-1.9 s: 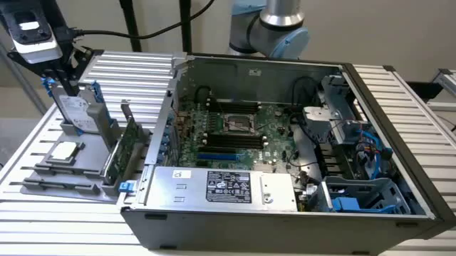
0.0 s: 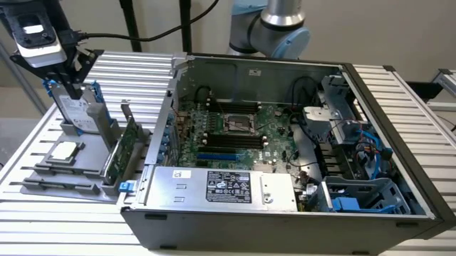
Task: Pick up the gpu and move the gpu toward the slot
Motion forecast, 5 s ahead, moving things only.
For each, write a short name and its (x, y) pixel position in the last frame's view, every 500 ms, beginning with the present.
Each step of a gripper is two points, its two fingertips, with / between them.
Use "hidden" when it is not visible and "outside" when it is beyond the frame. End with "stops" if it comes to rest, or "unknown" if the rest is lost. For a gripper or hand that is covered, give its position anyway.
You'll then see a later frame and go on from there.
black two-finger gripper: (75, 100)/(78, 98) (80, 104)/(84, 103) (89, 108)/(93, 107) (99, 112)/(103, 111) (102, 114)/(108, 113) (98, 113)/(111, 114) (95, 114)/(114, 115) (93, 116)/(117, 117) (92, 119)/(116, 120) (92, 122)/(116, 124) (94, 126)/(117, 128)

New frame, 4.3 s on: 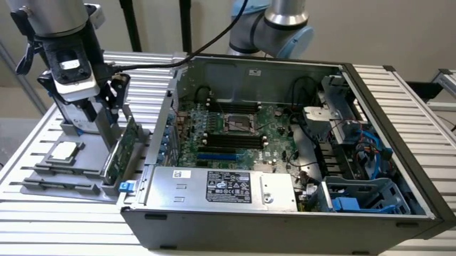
black two-finger gripper: (92, 121)/(115, 122) (93, 125)/(117, 126) (95, 128)/(118, 130) (96, 132)/(119, 134) (97, 135)/(120, 136) (98, 138)/(121, 139) (99, 141)/(122, 142) (101, 143)/(123, 144) (102, 146)/(124, 147) (103, 148)/(125, 149) (105, 150)/(126, 151)

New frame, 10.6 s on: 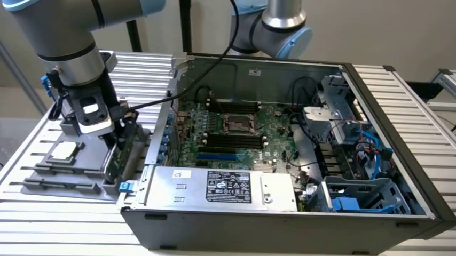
green graphics card: (120, 149) (120, 148) (118, 145) (117, 142) (114, 135) (112, 128) (113, 122) (114, 115) (114, 109) (119, 102) (128, 94)
black two-finger gripper: (111, 149)/(122, 150) (110, 147)/(121, 148) (109, 144)/(121, 145) (108, 140)/(119, 141) (104, 132)/(116, 133) (103, 124)/(115, 125) (103, 117)/(116, 118) (104, 109)/(117, 111) (104, 102)/(118, 103) (109, 93)/(123, 95) (119, 84)/(134, 86)

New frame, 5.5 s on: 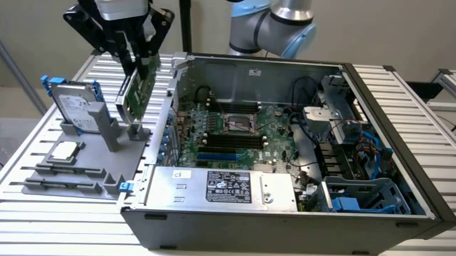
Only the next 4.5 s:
green graphics card: (137, 87) (153, 86) (169, 86) (183, 89) (197, 92) (212, 95) (227, 96) (237, 95) (246, 96) (251, 97)
black two-finger gripper: (130, 77)/(144, 79) (147, 76)/(161, 78) (164, 76)/(177, 78) (179, 78)/(192, 80) (194, 81)/(207, 82) (208, 84)/(221, 86) (222, 87)/(235, 88) (233, 88)/(246, 90) (241, 90)/(254, 91) (246, 90)/(259, 92)

